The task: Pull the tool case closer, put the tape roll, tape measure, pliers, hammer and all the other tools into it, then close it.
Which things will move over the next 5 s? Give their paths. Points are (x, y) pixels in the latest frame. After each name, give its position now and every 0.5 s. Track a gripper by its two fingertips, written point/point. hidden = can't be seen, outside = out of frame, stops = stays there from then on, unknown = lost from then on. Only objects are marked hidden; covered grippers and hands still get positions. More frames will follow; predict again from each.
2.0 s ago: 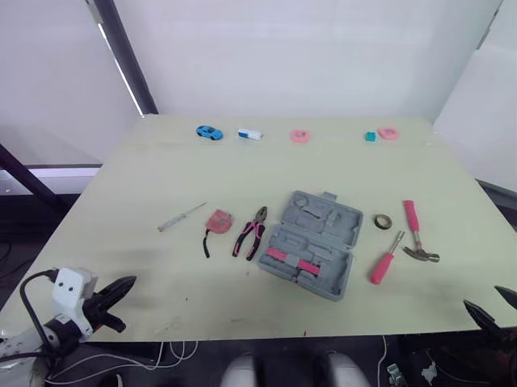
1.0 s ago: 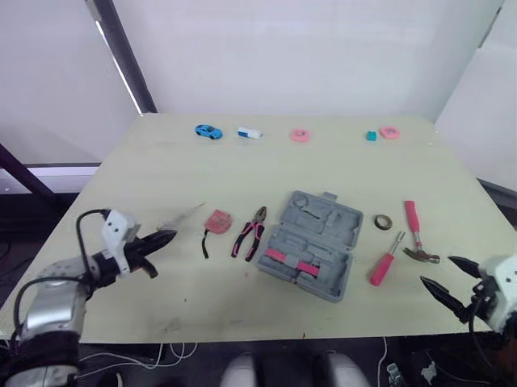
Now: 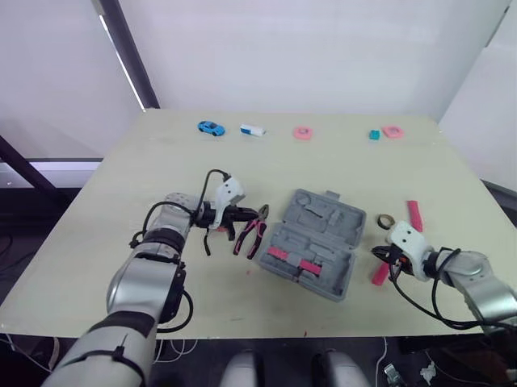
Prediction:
grey tool case: (311, 245) (311, 245) (311, 245) (308, 245) (305, 244) (307, 250) (306, 260) (308, 264) (308, 268) (305, 272) (303, 281)
left gripper: (260, 213)/(260, 215) (265, 215)/(265, 217) (269, 217)/(269, 219) (274, 219)/(274, 221) (279, 222)/(279, 223) (276, 230)/(276, 232) (275, 240)/(275, 242) (275, 248)/(275, 250) (272, 256)/(272, 258) (268, 261)/(268, 263) (264, 270)/(264, 272)
right gripper: (372, 251)/(372, 249) (360, 250)/(361, 248) (349, 249)/(349, 248) (347, 250)/(347, 248) (345, 250)/(345, 248) (346, 255)/(346, 253) (347, 262)/(347, 261) (348, 266)/(348, 265) (346, 267)/(346, 265) (342, 267)/(342, 266) (340, 273)/(340, 271)

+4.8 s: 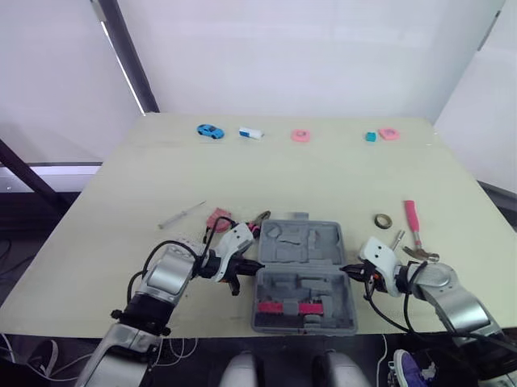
grey tool case: (303, 277) (303, 288) (304, 298) stops
left gripper: (265, 265)/(265, 267) (264, 276)/(264, 279) (263, 287)/(263, 289) (263, 290)/(263, 292) (265, 287)/(265, 289) (266, 285)/(266, 287) (266, 284)/(266, 286) (256, 284)/(257, 285) (233, 282)/(234, 284) (210, 279)/(211, 282) (150, 276)/(172, 290)
right gripper: (339, 269)/(339, 268) (340, 279)/(340, 277) (341, 287)/(341, 286) (343, 291)/(343, 289) (344, 288)/(344, 286) (344, 288)/(344, 286) (343, 288)/(343, 286) (353, 286)/(353, 284) (377, 282)/(377, 280) (401, 278)/(401, 276) (451, 298)/(478, 287)

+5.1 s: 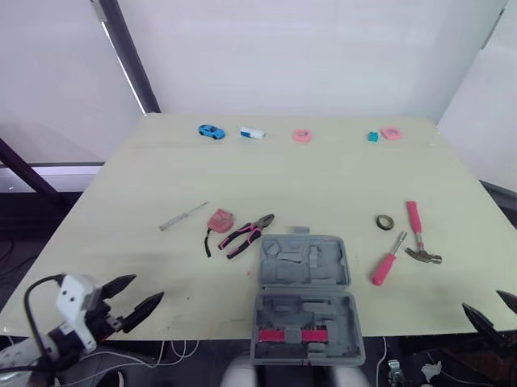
black tape roll: (384, 222) (384, 222) (384, 222) (384, 222) (384, 222) (384, 222) (376, 220) (351, 215) hidden hidden hidden
left gripper: (137, 276)/(164, 292) (131, 272)/(160, 289) (189, 248)/(210, 274) (236, 233)/(252, 268) (253, 229)/(269, 266) (254, 233)/(271, 269) (250, 234)/(268, 270) (226, 237)/(248, 268) (192, 249)/(219, 274) (182, 250)/(211, 273) (183, 248)/(213, 270)
right gripper: (462, 303)/(496, 290) (478, 303)/(508, 289) (432, 259)/(452, 236) (398, 244)/(405, 218) (387, 241)/(385, 214) (381, 231)/(380, 215) (377, 225)/(375, 215) (353, 220)/(350, 210) (284, 247)/(280, 237) (266, 253)/(263, 243) (266, 253)/(263, 243)

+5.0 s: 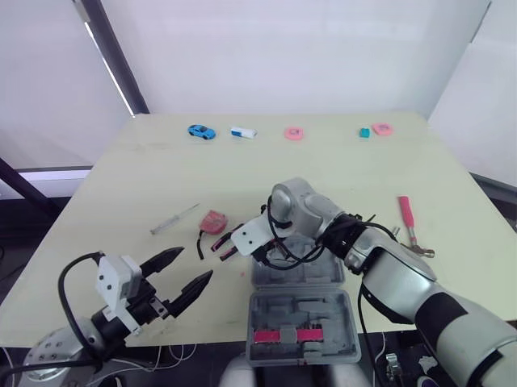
left gripper: (183, 248)/(213, 270) (183, 248)/(213, 271) (185, 246)/(214, 270) (187, 243)/(214, 268) (187, 238)/(212, 264) (188, 236)/(211, 262) (188, 238)/(210, 264) (179, 244)/(202, 268) (158, 257)/(186, 274) (133, 271)/(164, 283) (141, 268)/(170, 282)
right gripper: (266, 253)/(263, 243) (267, 254)/(264, 241) (266, 254)/(263, 237) (265, 249)/(264, 231) (264, 244)/(267, 230) (263, 248)/(267, 238) (263, 247)/(267, 236) (296, 252)/(304, 240) (380, 275)/(398, 262) (456, 301)/(483, 286) (456, 303)/(482, 285)

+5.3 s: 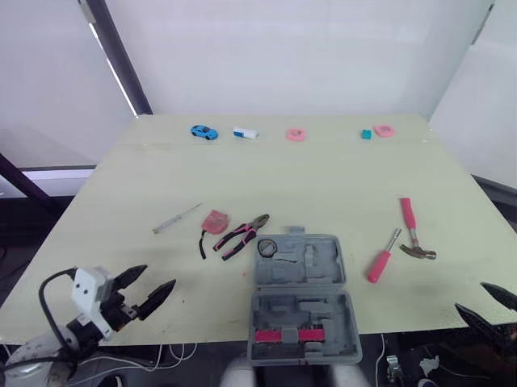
pink tape measure: (219, 221) (219, 221) (219, 221) (219, 221) (217, 226) (209, 252) (201, 278) (196, 297) (195, 302) stops
left gripper: (148, 265)/(176, 280) (156, 245)/(187, 253) (172, 240)/(192, 246) (188, 235)/(198, 238) (200, 237)/(202, 239) (197, 271)/(199, 272) (193, 304)/(196, 306) (189, 324)/(197, 330) (182, 309)/(199, 329) (180, 286)/(196, 320) (188, 285)/(200, 317)
right gripper: (455, 303)/(480, 283) (406, 276)/(424, 244) (394, 273)/(411, 239) (382, 271)/(397, 235) (372, 271)/(384, 232) (367, 278)/(373, 236) (362, 285)/(361, 239) (358, 289)/(353, 241) (354, 288)/(350, 240) (351, 286)/(349, 239) (350, 287)/(348, 240)

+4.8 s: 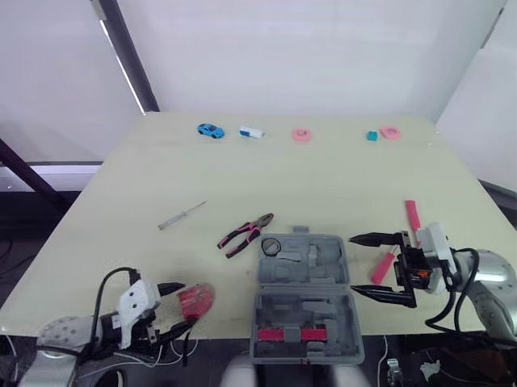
pink tape measure: (195, 302) (194, 301) (219, 274) (278, 244) (309, 237) (314, 240) (344, 258) (375, 295) (380, 306) stops
left gripper: (186, 285)/(198, 319) (190, 285)/(204, 315) (217, 257)/(230, 288) (277, 227)/(285, 261) (312, 219)/(315, 254) (313, 223)/(315, 261) (292, 236)/(292, 279) (286, 250)/(281, 299) (287, 253)/(281, 303) (275, 256)/(266, 308) (260, 260)/(247, 314)
right gripper: (350, 286)/(348, 239) (349, 288)/(348, 241) (344, 281)/(346, 241) (329, 264)/(337, 238) (313, 250)/(322, 241) (311, 249)/(318, 247) (342, 267)/(349, 265) (374, 303)/(381, 303) (375, 309)/(382, 311) (375, 316)/(381, 302) (377, 325)/(381, 293)

